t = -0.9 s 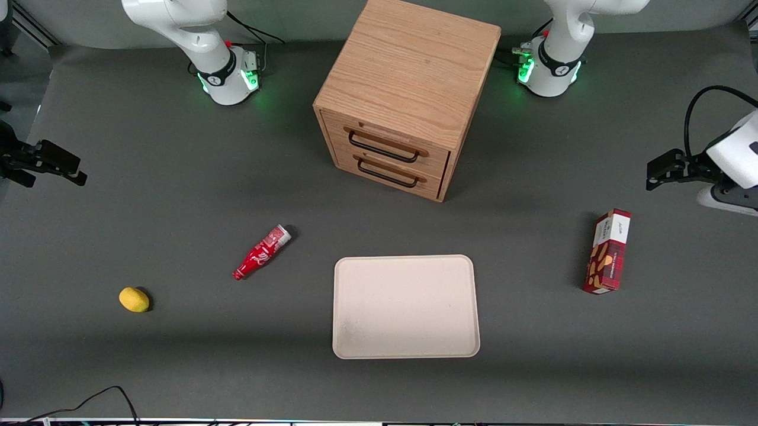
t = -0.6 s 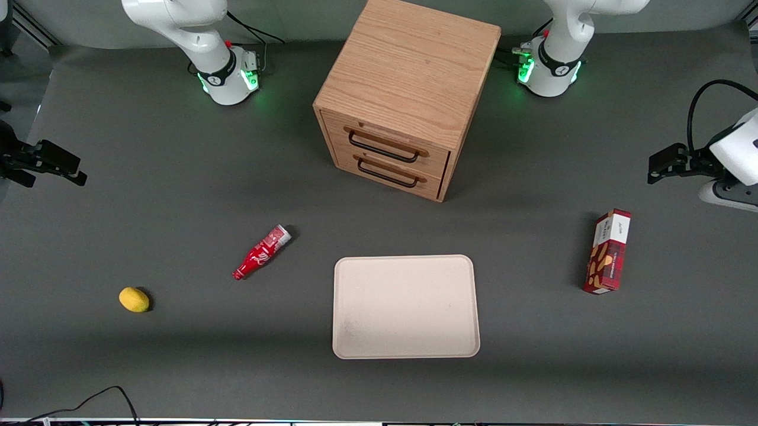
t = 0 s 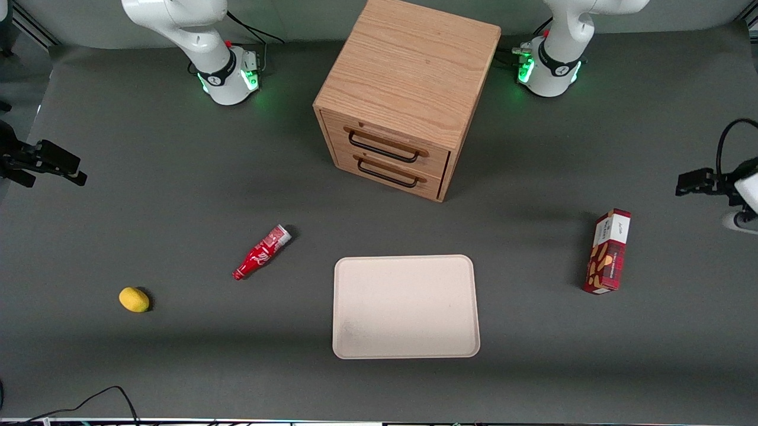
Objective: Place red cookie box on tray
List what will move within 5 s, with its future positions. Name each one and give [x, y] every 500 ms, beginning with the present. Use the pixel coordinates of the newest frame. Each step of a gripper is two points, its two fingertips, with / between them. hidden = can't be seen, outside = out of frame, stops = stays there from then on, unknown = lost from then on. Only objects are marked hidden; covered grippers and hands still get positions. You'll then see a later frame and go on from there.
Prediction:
red cookie box: [608, 251] [608, 251] [608, 251] [608, 251] [608, 251] [608, 250] [622, 237] [636, 224] [604, 229] [544, 246] [507, 270]
gripper: [680, 193]/[729, 202] [640, 226]/[680, 234] [607, 235]/[643, 242] [597, 244]/[631, 254] [596, 245]/[631, 256] [600, 248]/[623, 255] [604, 250]/[617, 254] [618, 231]/[631, 236] [650, 200]/[666, 206] [550, 232]/[566, 235] [476, 281]/[491, 282]

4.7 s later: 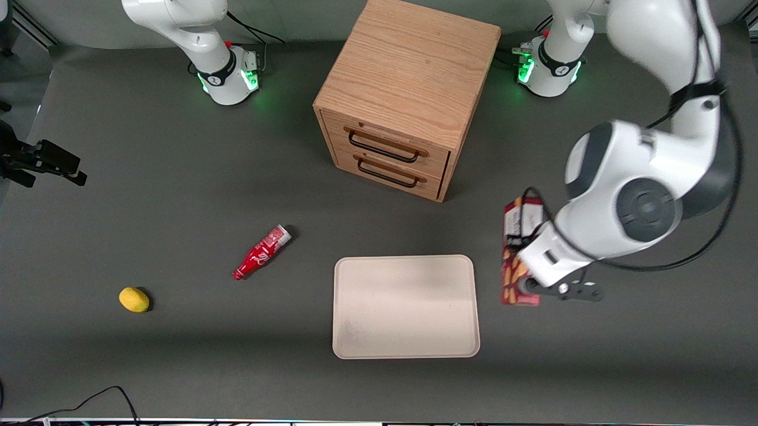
red cookie box: [522, 252] [498, 281] [474, 309] [468, 309] stops
gripper: [515, 253]/[531, 255] [468, 294]/[482, 295] [467, 309]/[481, 309] [461, 308]/[474, 308] [453, 309]/[475, 309] [446, 309]/[481, 308] [455, 292]/[492, 288] [533, 254]/[578, 255] [606, 200]/[651, 202] [667, 170]/[722, 172] [668, 169]/[721, 172]

